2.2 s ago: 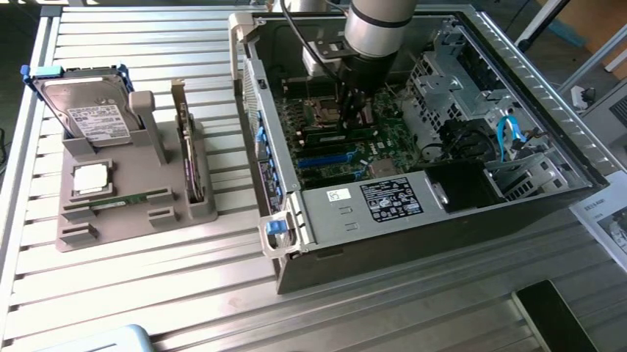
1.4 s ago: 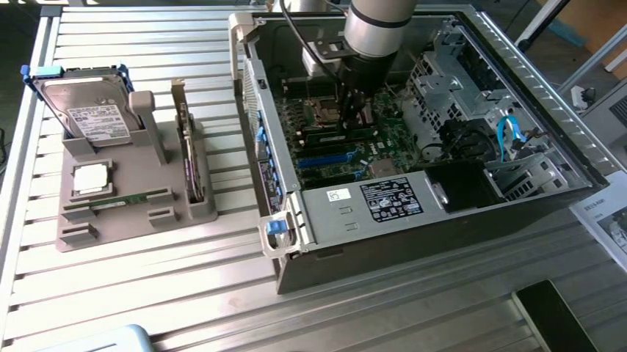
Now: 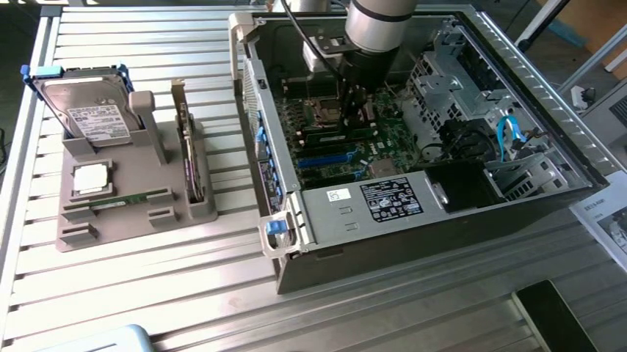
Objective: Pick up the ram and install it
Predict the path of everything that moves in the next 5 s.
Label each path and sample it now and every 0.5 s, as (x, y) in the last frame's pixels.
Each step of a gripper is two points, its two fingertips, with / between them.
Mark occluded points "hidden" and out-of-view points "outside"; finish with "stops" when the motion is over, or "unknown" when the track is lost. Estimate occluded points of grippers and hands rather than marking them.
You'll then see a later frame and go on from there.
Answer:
black robot gripper: (342, 130)/(341, 126) (336, 130)/(335, 126) (329, 131)/(328, 127) (320, 132)/(319, 128) (318, 132)/(317, 128) (316, 133)/(315, 129) (314, 133)/(313, 129) stops

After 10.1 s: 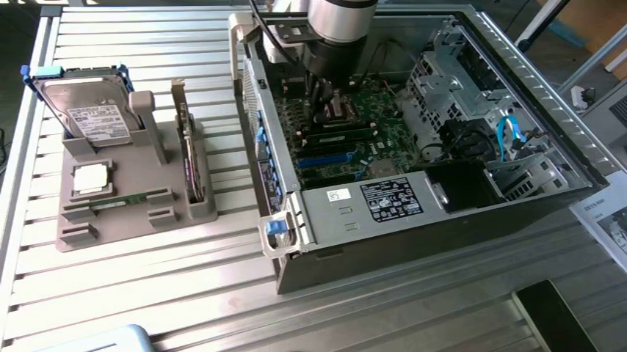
black robot gripper: (315, 126)/(313, 122) (321, 126)/(320, 122) (328, 125)/(327, 121) (337, 124)/(336, 120) (345, 123)/(344, 120) (352, 122)/(351, 119) (355, 122)/(354, 118) (357, 120)/(356, 116) (358, 116)/(357, 112) (360, 112)/(359, 108) (361, 108)/(360, 104)

